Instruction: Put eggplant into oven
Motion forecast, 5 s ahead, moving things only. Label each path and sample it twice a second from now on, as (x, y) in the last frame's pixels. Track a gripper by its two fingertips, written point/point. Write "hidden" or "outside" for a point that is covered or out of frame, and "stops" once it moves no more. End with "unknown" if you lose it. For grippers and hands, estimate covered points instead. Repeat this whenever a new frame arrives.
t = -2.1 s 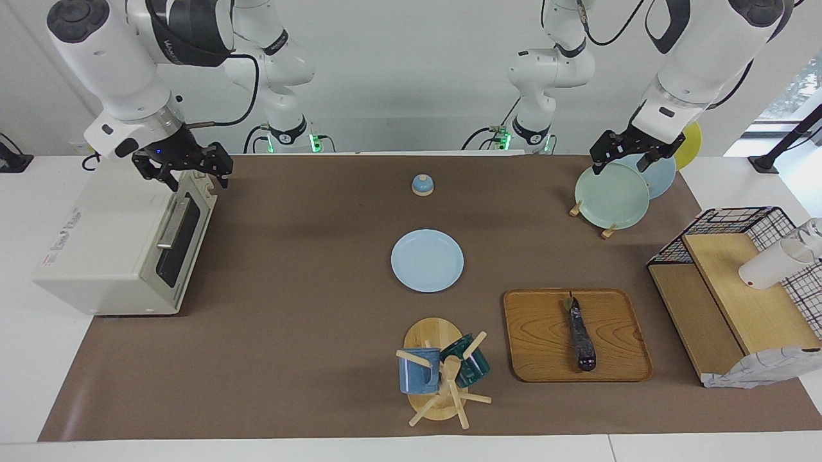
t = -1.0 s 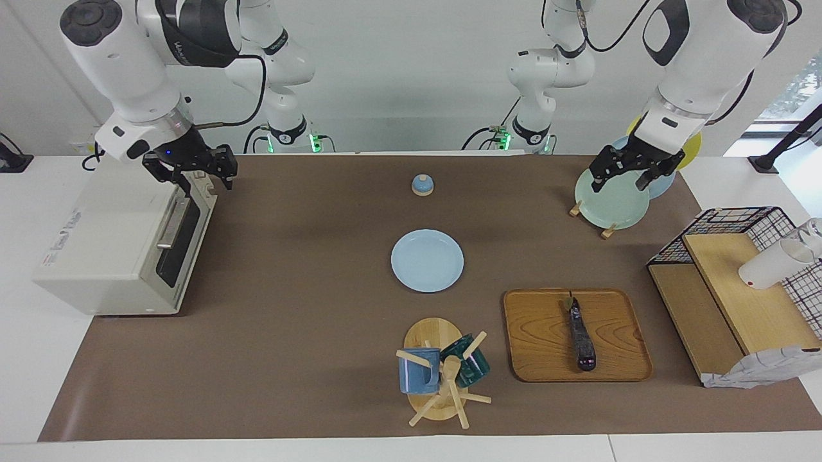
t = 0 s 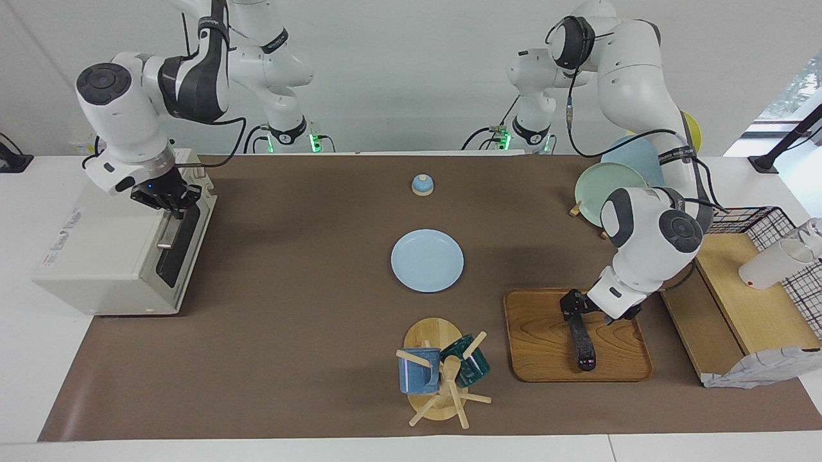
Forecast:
dark purple eggplant: (582, 335) (582, 335) (577, 332) (570, 281) (489, 245) (431, 236) (426, 245) stops
oven door with glass window: (184, 240) (184, 240) (197, 250) (215, 258) (221, 260) stops
robot's left gripper: (568, 318)/(606, 322) (557, 325)/(594, 331) (570, 329)/(582, 331) (567, 278)/(579, 280) (484, 233)/(495, 234) (422, 233)/(432, 233) (416, 240)/(434, 240) (466, 241)/(501, 239) (570, 225)/(607, 224) (580, 190)/(620, 190) (583, 173)/(623, 172)
robot's right gripper: (178, 216)/(179, 216) (176, 219)/(177, 219) (211, 227)/(211, 227) (255, 254)/(255, 254) (270, 262)/(270, 262) (298, 254)/(305, 253) (292, 252)/(320, 250) (322, 249)/(357, 245) (409, 237)/(446, 234) (444, 252)/(473, 248) (460, 255)/(468, 254)

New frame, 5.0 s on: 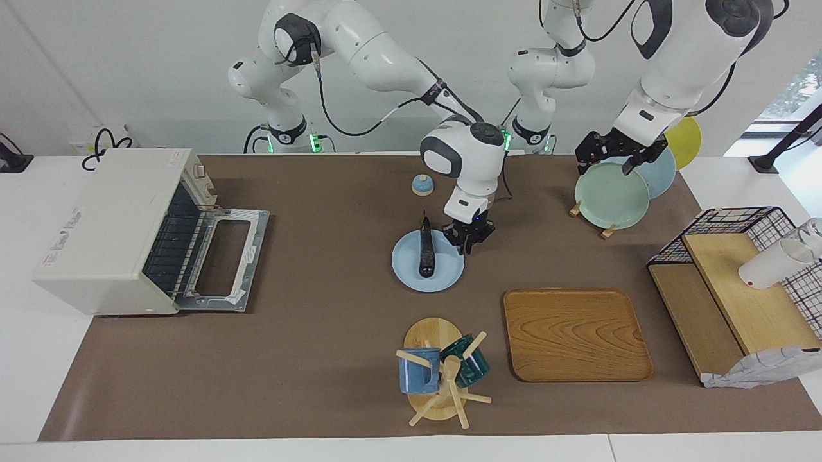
dark purple eggplant: (426, 249) (423, 246) (389, 242) (304, 235) (218, 231) (176, 239) (164, 240) (160, 241) (170, 239) (184, 236) (187, 236)
light blue plate: (428, 261) (425, 258) (391, 253) (307, 243) (227, 231) (186, 239) (175, 239) (172, 240) (175, 239) (180, 239) (182, 239)
robot's right gripper: (460, 255)/(468, 254) (459, 256)/(463, 255) (435, 244)/(436, 244) (339, 244)/(340, 244) (258, 225)/(259, 225) (220, 231)/(221, 231) (211, 232)/(212, 232) (207, 236)/(208, 236) (210, 231)/(218, 230) (267, 248)/(268, 248) (262, 257)/(263, 257)

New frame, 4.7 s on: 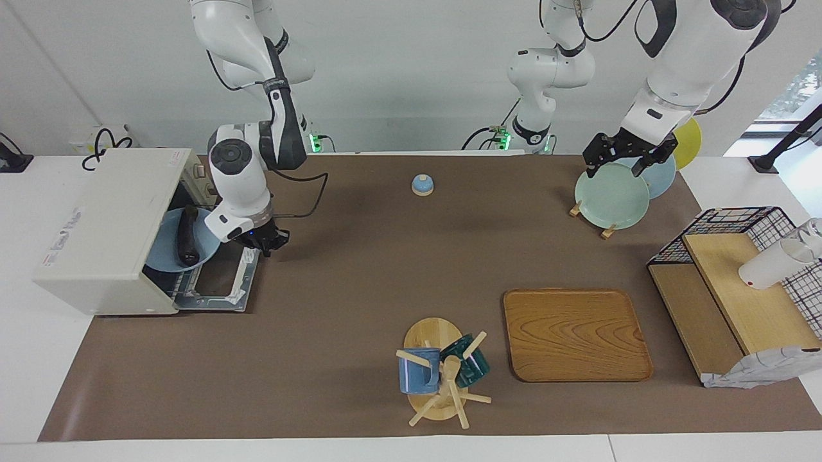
light blue plate: (182, 239) (182, 239) (182, 239) (176, 238) (165, 239) (157, 240) stops
oven door with glass window: (224, 261) (224, 261) (224, 261) (214, 258) (197, 247) (184, 240) stops
robot's right gripper: (267, 255)/(267, 255) (265, 259)/(265, 259) (263, 258)/(263, 258) (252, 248)/(252, 248) (194, 226)/(195, 226) (172, 196)/(181, 195) (174, 188)/(220, 183) (190, 188)/(237, 184) (182, 187)/(229, 184) (173, 181)/(220, 180) (175, 182)/(221, 180)

